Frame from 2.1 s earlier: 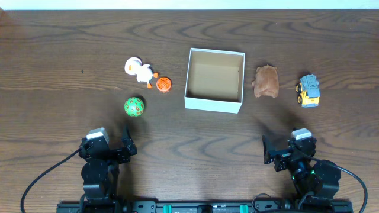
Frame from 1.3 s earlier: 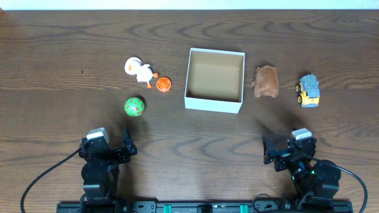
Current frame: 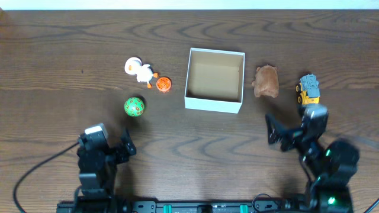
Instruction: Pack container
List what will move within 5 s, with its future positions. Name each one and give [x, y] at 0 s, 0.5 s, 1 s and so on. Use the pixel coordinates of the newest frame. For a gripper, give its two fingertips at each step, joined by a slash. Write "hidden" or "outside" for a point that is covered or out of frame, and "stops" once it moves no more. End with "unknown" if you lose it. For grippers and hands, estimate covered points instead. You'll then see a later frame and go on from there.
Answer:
brown plush animal: [266, 82] [266, 82] [266, 82] [267, 82] [261, 66] [243, 46] [225, 68] [227, 73] stops
robot's left gripper: [96, 136]/[126, 128] [93, 107]/[124, 99] [90, 113]/[119, 104] stops
robot's right gripper: [267, 113]/[296, 106] [266, 57]/[294, 53] [262, 65]/[290, 64] [257, 80]/[280, 81] [266, 81]/[269, 82] [231, 47]/[236, 47] [220, 70]/[224, 70] [228, 69]/[232, 69] [219, 69]/[240, 69] [229, 52]/[256, 51] [299, 56]/[329, 61]

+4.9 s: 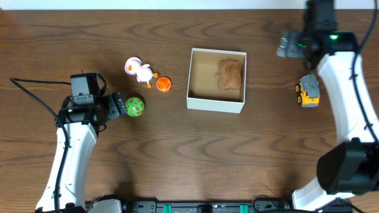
yellow and grey toy truck: [308, 91] [308, 91] [308, 91] [305, 89] [282, 71] [229, 53] [209, 68] [206, 70] stops
robot's left gripper: [91, 113]/[119, 104] [91, 113]/[119, 104] [91, 113]/[119, 104] [91, 113]/[119, 104] [90, 113]/[119, 104] [90, 113]/[119, 104] [91, 113]/[119, 104] [91, 113]/[119, 104] [91, 113]/[119, 104] [91, 114]/[119, 103] [107, 82]/[134, 72]
robot's right gripper: [288, 46]/[320, 51] [306, 73]/[334, 77] [298, 86]/[316, 88] [299, 85]/[315, 87] [277, 64]/[291, 62] [215, 52]/[227, 43] [205, 77]/[210, 65] [201, 73]/[203, 59] [205, 64]/[220, 35] [286, 42]/[315, 50] [286, 48]/[311, 61]

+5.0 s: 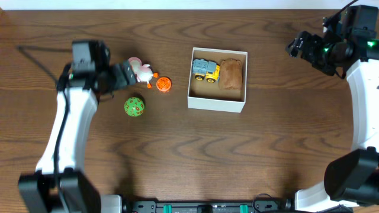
white toy duck with pink hat: [140, 71] [140, 71] [140, 71] [140, 71] [155, 67] [169, 64] [200, 73] [226, 83] [224, 93] hidden hidden
robot's left gripper: [107, 82]/[134, 72] [113, 59]/[135, 46] [123, 67]/[137, 51] [128, 72]/[138, 60] [132, 69]/[137, 64] [137, 43]/[142, 43] [206, 60]/[207, 61] [231, 72]/[231, 73] [229, 82]/[231, 87] [226, 73]/[236, 95] [215, 64]/[231, 87]
robot's right gripper: [286, 48]/[311, 61] [280, 54]/[304, 67] [280, 54]/[304, 68] [280, 55]/[304, 69] [280, 57]/[303, 70] [279, 60]/[303, 73] stops

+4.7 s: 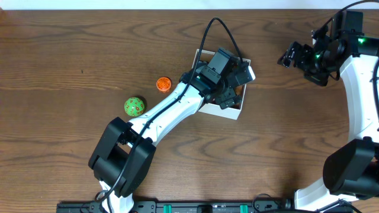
green ball with red marks: [134, 106] [134, 106] [134, 106] [135, 106] [135, 105] [134, 96] [177, 86] [202, 83] [201, 83] [200, 80] [200, 80]
robot's left gripper: [226, 70]/[237, 96] [192, 54]/[216, 72] [115, 78]/[145, 75] [122, 102]/[149, 97] [127, 111]/[146, 108] [129, 96]/[141, 94] [192, 67]/[203, 70] [194, 83]/[210, 89] [182, 73]/[205, 80] [170, 67]/[193, 72] [181, 69]/[204, 75]

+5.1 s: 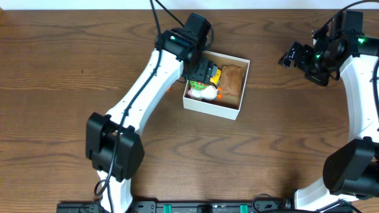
robot's left gripper: [183, 71]/[206, 77] [184, 77]/[206, 83] [172, 76]/[194, 83] [173, 64]/[196, 70] [181, 73]/[202, 79] [181, 69]/[203, 75] [140, 58]/[167, 60] [140, 76]/[163, 75] [153, 84]/[175, 86] [158, 87]/[173, 89] [155, 85]/[168, 88]

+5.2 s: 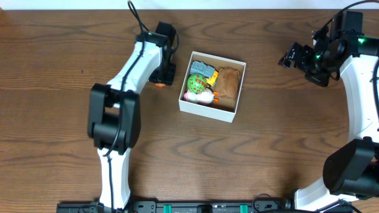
small round orange toy: [160, 79] hidden hidden [226, 105] stops
robot's left gripper: [153, 78]/[166, 81] [177, 58]/[192, 63] [214, 86]/[225, 93] [200, 74]/[223, 88] [108, 47]/[149, 49] [79, 57]/[122, 53] stops
robot's right gripper: [280, 63]/[304, 76] [280, 63]/[304, 77] [279, 64]/[304, 78] [277, 58]/[301, 71] [261, 47]/[291, 38] [284, 83]/[326, 64] [286, 92]/[329, 72] [281, 97]/[321, 81] [270, 125]/[304, 115] [264, 134]/[295, 125] [262, 130]/[292, 120]

